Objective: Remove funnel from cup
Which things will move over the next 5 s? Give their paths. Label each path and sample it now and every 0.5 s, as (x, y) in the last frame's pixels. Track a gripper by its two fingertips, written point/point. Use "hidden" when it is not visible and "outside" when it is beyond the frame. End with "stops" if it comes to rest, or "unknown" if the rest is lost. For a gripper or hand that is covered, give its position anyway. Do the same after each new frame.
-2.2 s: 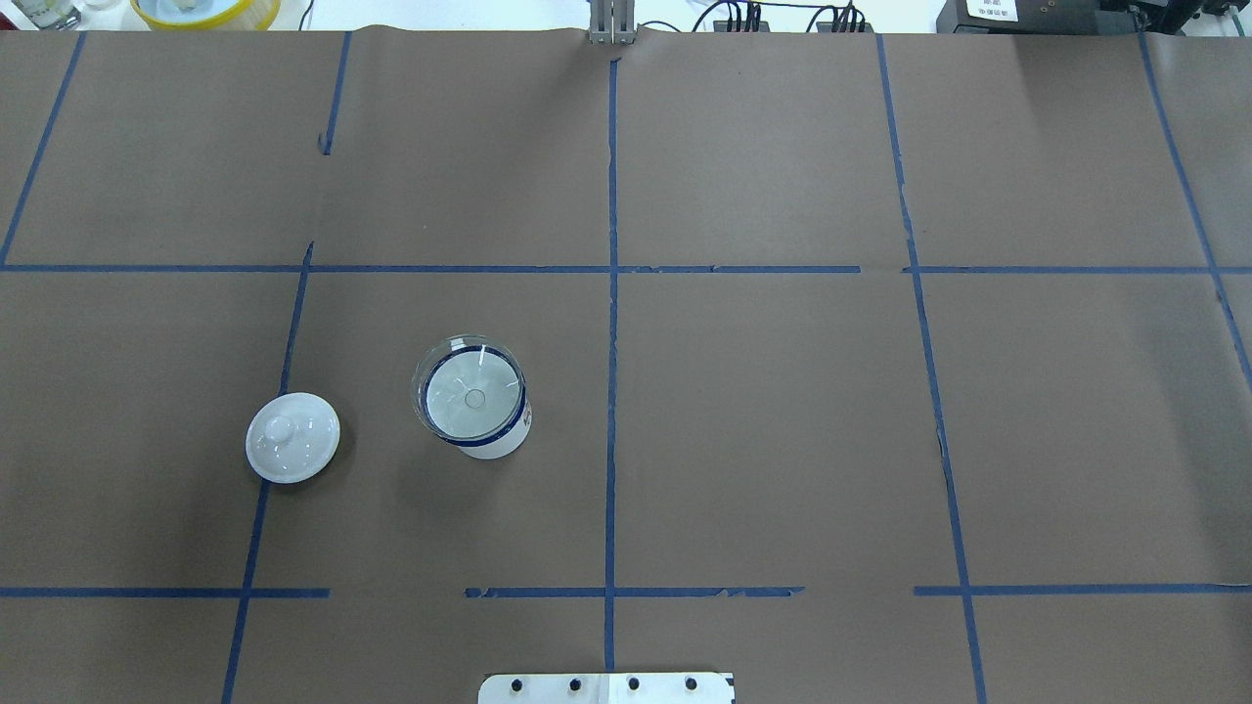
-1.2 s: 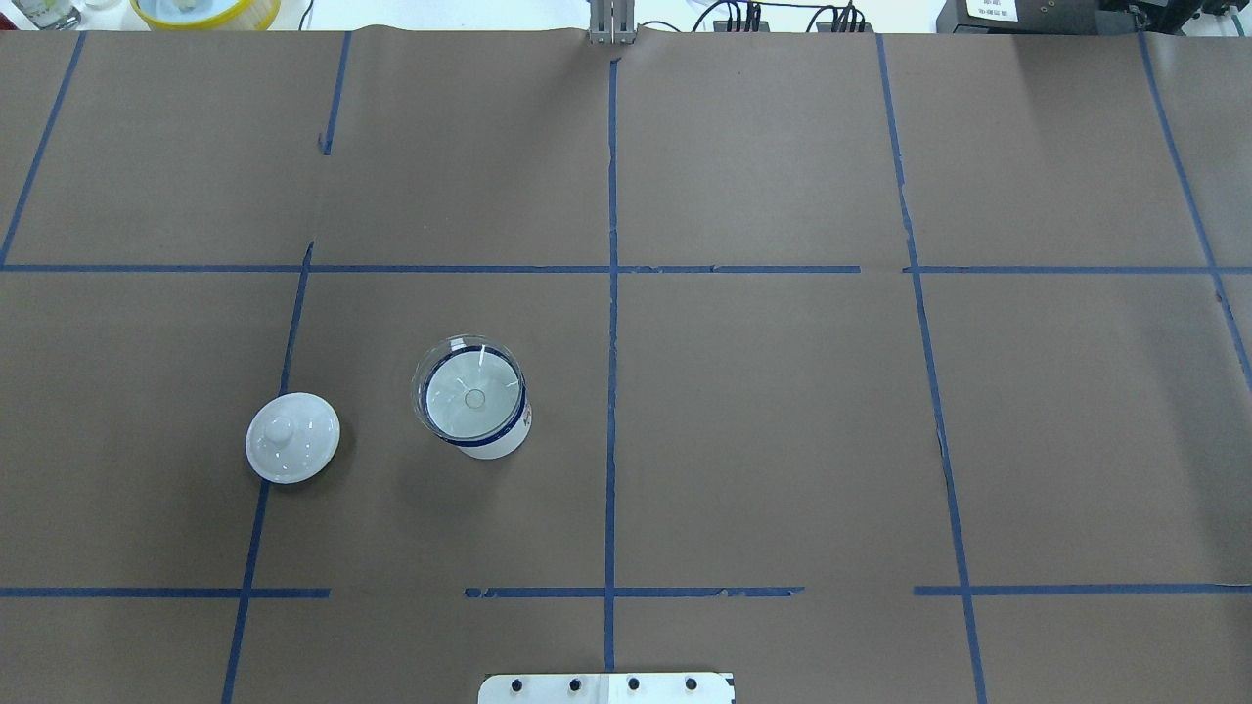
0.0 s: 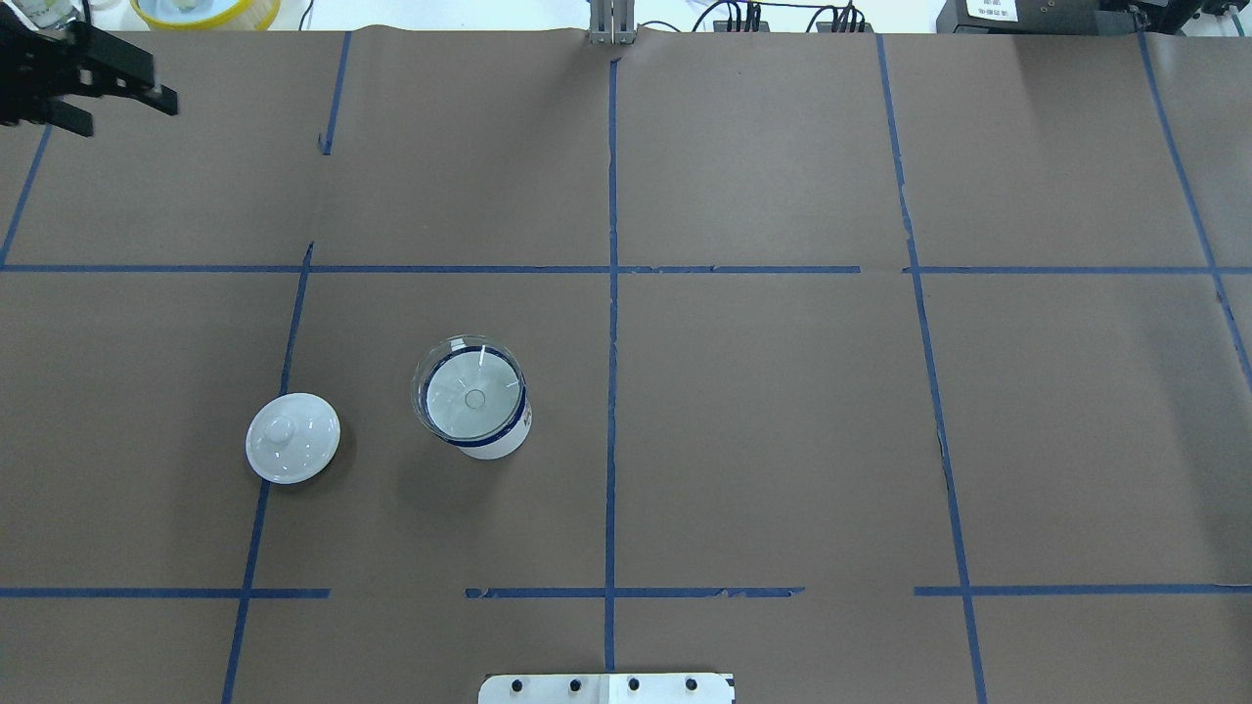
clear glass funnel: (469, 391) (469, 391) (469, 391) (469, 391) (469, 391) (468, 389) (460, 379) (433, 357) (401, 303) (388, 170) (392, 115)
robot's left gripper: (103, 129)/(182, 110) (351, 245)/(434, 219) (449, 325)/(531, 303) (476, 360)/(542, 345) (497, 360)/(529, 353) (500, 364)/(526, 359) (504, 366)/(508, 365) (492, 367)/(496, 366) (456, 282)/(460, 281) (422, 109)/(425, 106) (407, 57)/(409, 53)

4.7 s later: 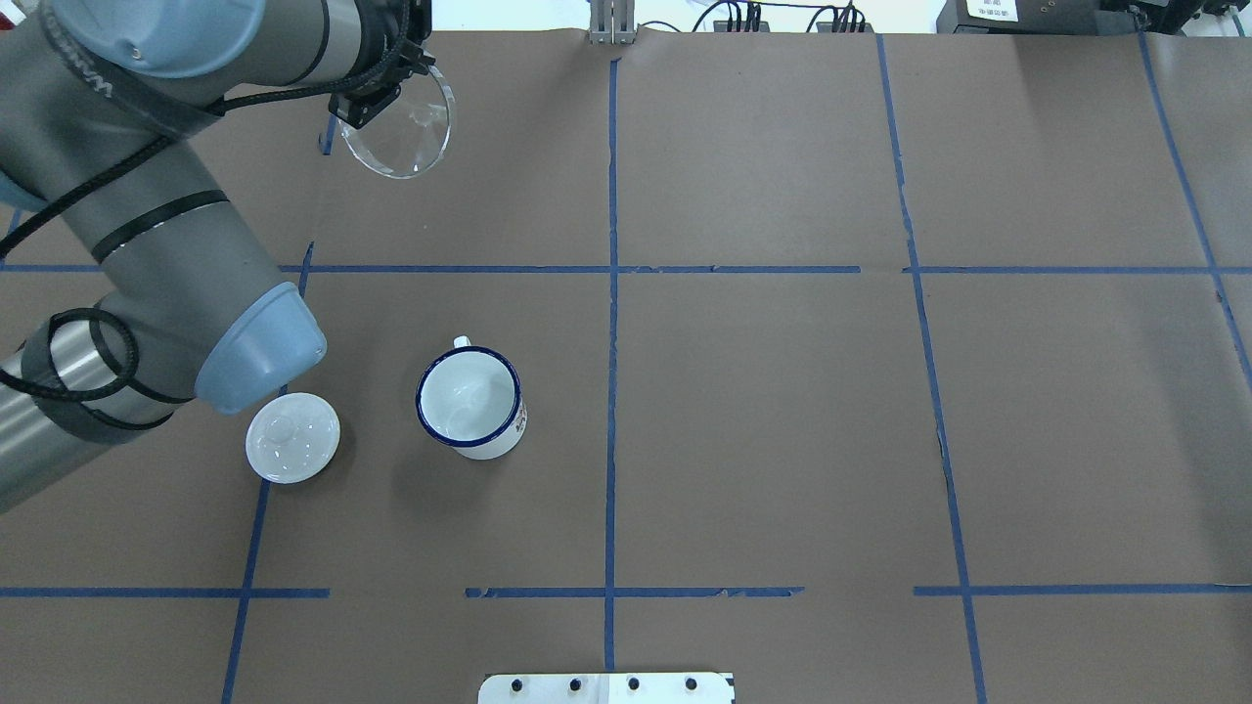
clear glass funnel: (397, 123) (388, 111) (378, 114) (378, 134) (381, 149) stops
robot's left gripper: (421, 67)/(423, 63) (400, 61)/(400, 58) (375, 68)/(375, 65) (377, 95)/(377, 92) (386, 111)/(387, 106) (388, 131)/(404, 73) (366, 136)/(407, 77) (272, 183)/(346, 145) (140, 275)/(229, 256) (164, 400)/(248, 391) (219, 431)/(296, 422)

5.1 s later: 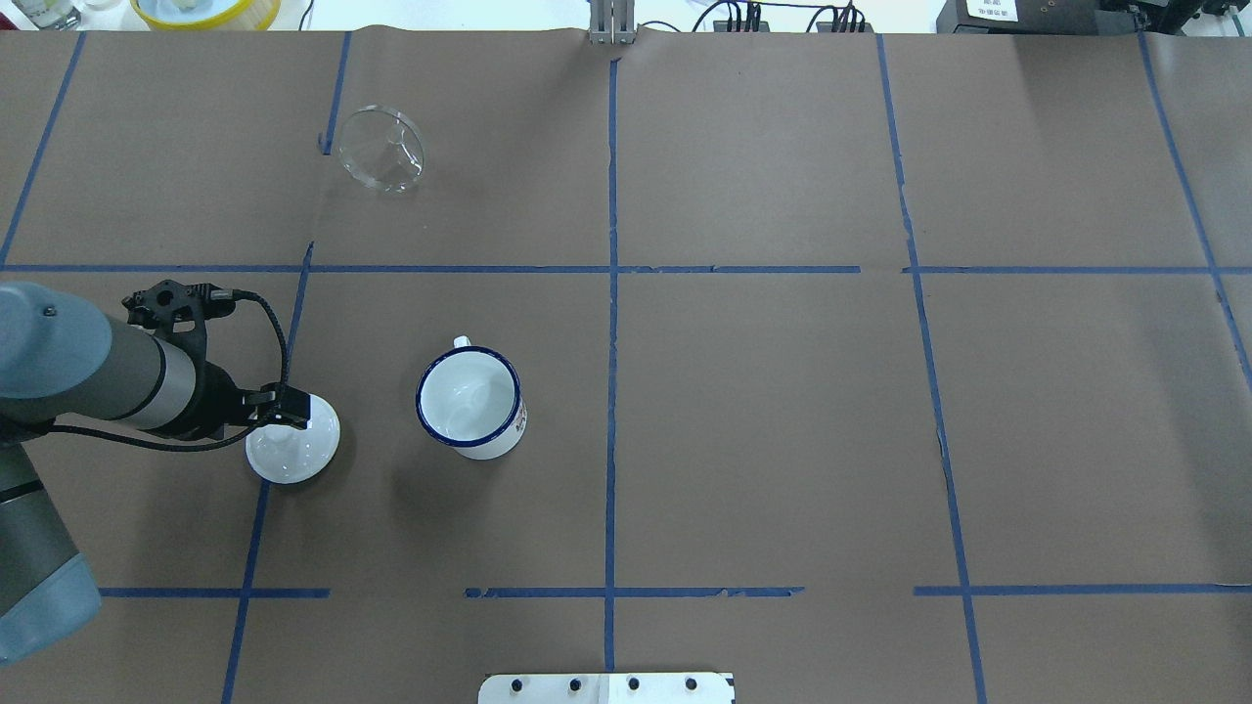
white lid with knob: (291, 438) (291, 438) (291, 438) (291, 438) (291, 438) (292, 438) (291, 429) (283, 415) (367, 381) (452, 366) (471, 376)
robot's left gripper: (228, 429)/(304, 420) (258, 424)/(327, 415) (259, 433)/(328, 425) (256, 434)/(325, 426) (261, 435)/(319, 428) (262, 436)/(314, 430) (274, 430)/(303, 426) (259, 414)/(290, 409) (341, 379)/(375, 369) (437, 363)/(469, 351) (454, 374)/(485, 363)

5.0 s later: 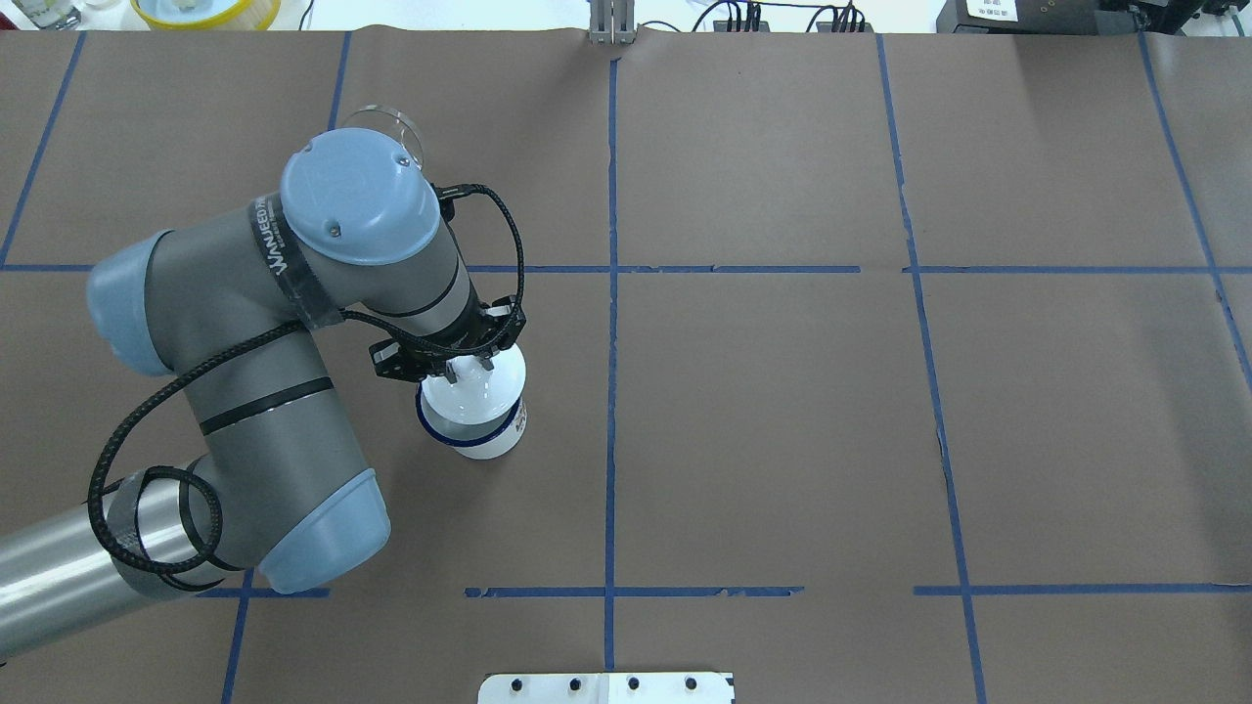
robot's left gripper: (454, 373)/(485, 362) (442, 381)/(472, 370) (442, 384)/(472, 373) (444, 386)/(475, 375) (445, 389)/(476, 378) (446, 395)/(477, 385) (442, 396)/(478, 384) (386, 387)/(472, 362) (157, 257)/(254, 256) outside outside

